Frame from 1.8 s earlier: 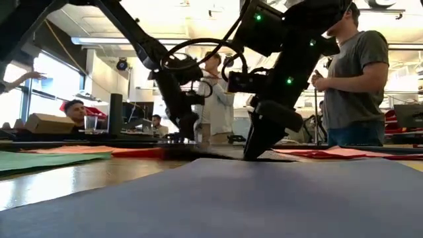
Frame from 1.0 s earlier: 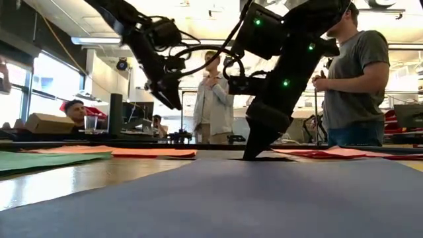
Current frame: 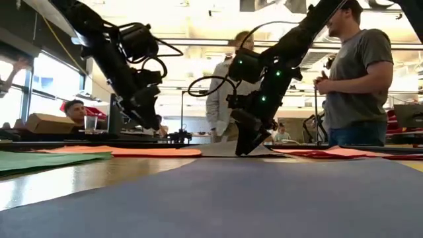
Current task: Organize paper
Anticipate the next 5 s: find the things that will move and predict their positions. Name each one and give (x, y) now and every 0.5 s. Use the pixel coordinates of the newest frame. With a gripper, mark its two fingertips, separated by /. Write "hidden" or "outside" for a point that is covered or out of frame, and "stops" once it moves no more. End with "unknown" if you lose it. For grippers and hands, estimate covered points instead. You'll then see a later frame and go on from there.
blue paper stack: (252, 197) (252, 197) (252, 197) (252, 197) (252, 197) (252, 197) (230, 197) (224, 197) stops
left gripper: (158, 130)/(148, 129) (158, 130)/(148, 129) (158, 129)/(149, 128) (159, 129)/(149, 128) (160, 107)/(155, 111) (136, 112)/(132, 116) (126, 115)/(121, 119) (124, 128)/(118, 130) (124, 138)/(119, 139) (126, 146)/(120, 146) (154, 127)/(151, 128)
right gripper: (237, 155)/(247, 155) (241, 155)/(250, 154) (244, 154)/(254, 153) (247, 154)/(257, 153) (251, 123)/(261, 125) (289, 151)/(303, 156) (256, 156)/(264, 159) (233, 113)/(240, 119) (230, 102)/(237, 108) (231, 101)/(237, 106) (229, 100)/(234, 104)

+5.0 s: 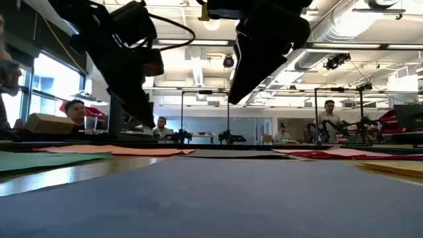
orange paper stack: (111, 151) (111, 151) (114, 151) (118, 151) (118, 151) (115, 151) (96, 153) (91, 153) (91, 153) (82, 142) (105, 149)
left gripper: (154, 127)/(151, 128) (159, 157)/(155, 157) (148, 155)/(140, 155) (137, 153)/(125, 153) (126, 153)/(110, 151) (117, 139)/(102, 137) (87, 151)/(70, 149) (93, 136)/(80, 135) (131, 133)/(127, 133) (142, 147)/(138, 147) (137, 145)/(132, 145)
right gripper: (229, 100)/(234, 104) (228, 100)/(233, 104) (226, 99)/(231, 103) (224, 97)/(230, 101) (222, 97)/(228, 100) (222, 94)/(228, 98) (224, 92)/(230, 97) (225, 89)/(231, 94) (222, 89)/(228, 94) (218, 89)/(224, 93) (217, 89)/(223, 93)

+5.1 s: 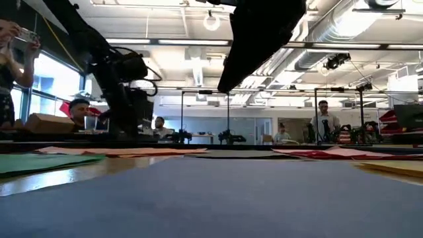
orange paper stack: (111, 151) (106, 151) (97, 152) (87, 153) (81, 153) (81, 153) (80, 153) (79, 153) stops
left gripper: (135, 144)/(130, 143) (138, 151)/(133, 150) (151, 145)/(146, 145) (164, 140)/(159, 139) (171, 143)/(166, 143) (170, 146)/(166, 146) (169, 143)/(165, 143) (152, 151)/(148, 151) (116, 148)/(111, 148) (109, 150)/(104, 149) (96, 155)/(91, 155)
right gripper: (217, 89)/(223, 93) (217, 89)/(223, 93) (217, 90)/(223, 95) (217, 92)/(223, 97) (217, 93)/(223, 98) (218, 93)/(224, 98) (217, 93)/(226, 97) (213, 89)/(223, 95) (209, 85)/(221, 93) (207, 80)/(220, 91) (206, 75)/(220, 87)

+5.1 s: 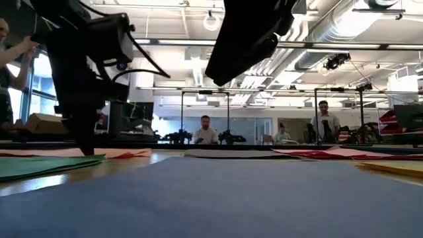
orange paper stack: (77, 153) (76, 152) (81, 150) (89, 149) (87, 150) (86, 151) (87, 152) (90, 152) (85, 151) stops
left gripper: (93, 157)/(87, 156) (93, 156)/(88, 155) (94, 155)/(88, 154) (105, 152)/(100, 151) (97, 150)/(92, 149) (89, 148)/(84, 147) (84, 144)/(79, 143) (79, 141)/(74, 140) (68, 146)/(63, 146) (70, 127)/(65, 127) (69, 108)/(64, 108)
right gripper: (206, 73)/(219, 86) (200, 66)/(214, 81) (197, 63)/(212, 79) (195, 60)/(210, 77) (196, 60)/(211, 77) (197, 60)/(212, 76) (196, 59)/(211, 76) (192, 56)/(208, 75) (192, 56)/(208, 74) (168, 147)/(176, 154) (151, 124)/(157, 127)

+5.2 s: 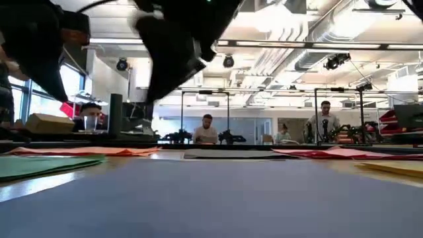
left gripper: (67, 100)/(63, 102) (49, 133)/(42, 135) (36, 153)/(27, 155) (42, 128)/(34, 130) outside outside outside (100, 45)/(81, 78) (102, 48)/(81, 81) stops
right gripper: (146, 101)/(151, 104) (175, 132)/(179, 131) (204, 141)/(208, 139) (238, 75)/(250, 80) (294, 54)/(312, 76) (338, 39)/(362, 74) (337, 47)/(361, 84) (336, 52)/(360, 91) stops

